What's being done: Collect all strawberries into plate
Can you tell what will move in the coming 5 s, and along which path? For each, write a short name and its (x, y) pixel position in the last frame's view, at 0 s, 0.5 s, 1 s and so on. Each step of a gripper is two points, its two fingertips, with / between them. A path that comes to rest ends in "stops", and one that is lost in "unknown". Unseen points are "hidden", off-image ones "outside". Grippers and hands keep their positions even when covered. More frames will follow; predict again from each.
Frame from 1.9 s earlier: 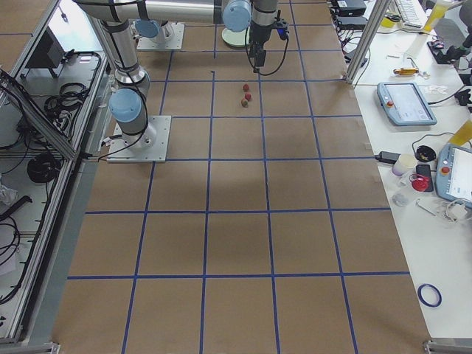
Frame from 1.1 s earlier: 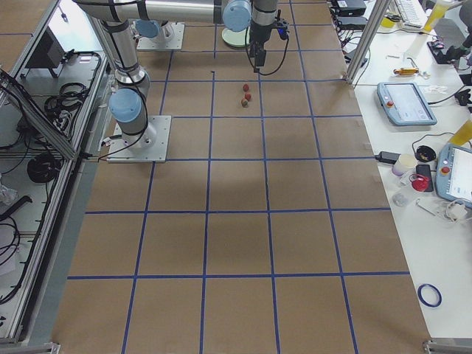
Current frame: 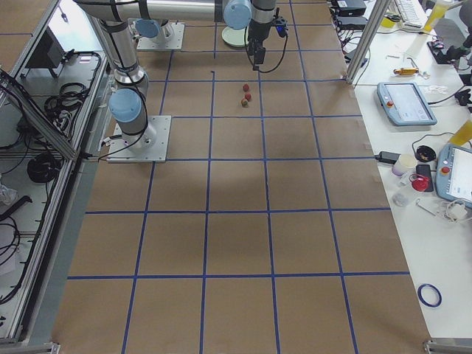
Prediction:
red strawberry: (246, 87) (246, 87) (246, 87) (246, 87) (246, 87) (246, 87) (246, 87) (247, 85) (251, 80) (254, 74) (251, 65)
robot's right gripper: (250, 56)/(255, 70) (251, 54)/(257, 67) (253, 53)/(260, 66) (254, 57)/(261, 68) (252, 65)/(258, 76) (246, 74)/(252, 84) (243, 79)/(248, 89) (243, 81)/(248, 90) (245, 85)/(247, 89) (253, 74)/(256, 78) (250, 64)/(253, 68)

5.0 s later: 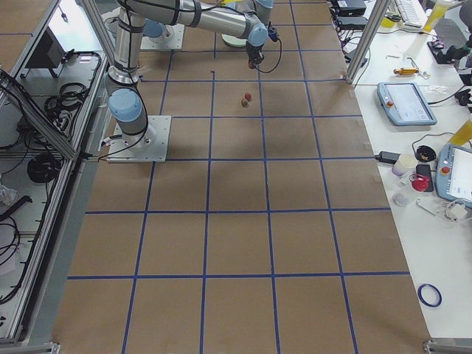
red strawberry: (251, 65) (246, 65) (242, 66) stops
red strawberry: (248, 97) (248, 97) (248, 97) (248, 97) (248, 97) (248, 97) (248, 97) (248, 97) (250, 90) (252, 82) (253, 76)
robot's right gripper: (251, 64)/(253, 68) (244, 64)/(247, 68) (239, 65)/(242, 69) (240, 58)/(246, 66) (248, 62)/(256, 71) (248, 77)/(258, 87) (240, 83)/(252, 93) (241, 88)/(251, 97) (244, 93)/(248, 97) (250, 86)/(254, 90) (250, 73)/(253, 77)

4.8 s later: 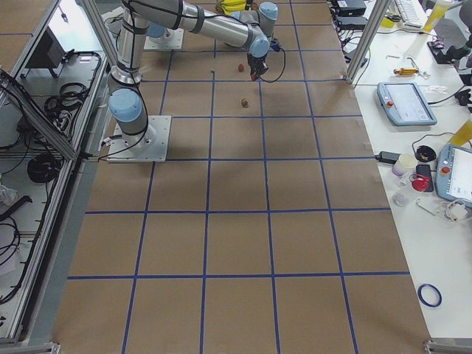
strawberry with green top: (244, 103) (244, 103) (244, 103) (244, 103) (244, 103) (244, 103) (244, 103) (247, 98) (255, 85) (257, 72) (250, 60)
robot's right gripper: (252, 76)/(256, 80) (246, 71)/(250, 75) (246, 68)/(250, 73) (247, 60)/(256, 70) (254, 71)/(264, 82) (245, 85)/(255, 97) (239, 93)/(249, 105) (241, 100)/(245, 105) (250, 92)/(254, 96) (257, 62)/(260, 66) (246, 48)/(249, 52)

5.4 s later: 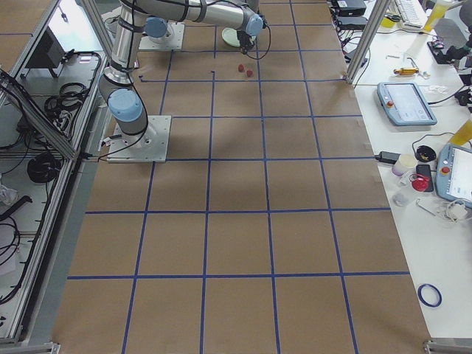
robot's left gripper: (244, 1)/(245, 10) (244, 1)/(245, 10) (244, 2)/(245, 11) (245, 1)/(246, 10) outside/(247, 9) outside/(252, 8) (252, 1)/(253, 11) (252, 1)/(252, 11) (251, 7)/(251, 17) (251, 24)/(252, 33) (250, 42)/(250, 50)
robot's right gripper: (241, 50)/(244, 53) (240, 55)/(243, 59) (239, 51)/(246, 60) (243, 41)/(252, 51) (251, 36)/(257, 48) (255, 41)/(259, 55) (258, 47)/(262, 61) stops

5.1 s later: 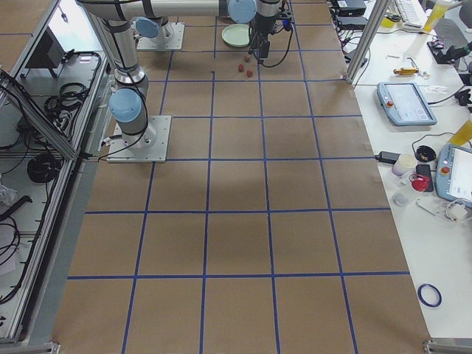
strawberry with green top: (247, 58) (247, 57) (248, 56) hidden hidden hidden hidden (234, 29) stops
robot's left gripper: (249, 45)/(249, 53) (246, 52)/(246, 60) (245, 56)/(245, 59) (250, 39)/(250, 42) (245, 25)/(244, 29) (239, 21)/(238, 25) (244, 18)/(242, 26) (249, 27)/(249, 36) (245, 44)/(245, 52) (243, 57)/(243, 64) (241, 62)/(241, 69)

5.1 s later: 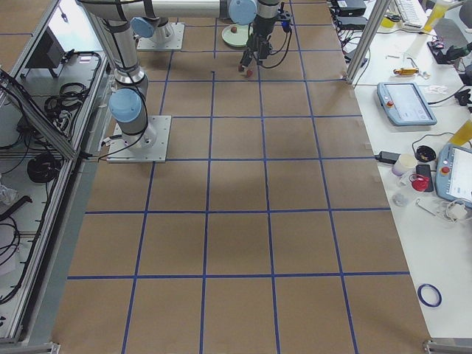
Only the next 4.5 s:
red strawberry: (241, 68) (244, 64) (246, 60) (244, 46) (241, 30) hidden hidden hidden hidden hidden
robot's left gripper: (240, 63)/(240, 70) (240, 66)/(240, 69) (246, 57)/(245, 60) (245, 33)/(243, 36) (240, 26)/(238, 29) (243, 23)/(240, 29) (249, 30)/(248, 38) (250, 50)/(253, 57) (248, 64)/(252, 70) (248, 70)/(250, 73)

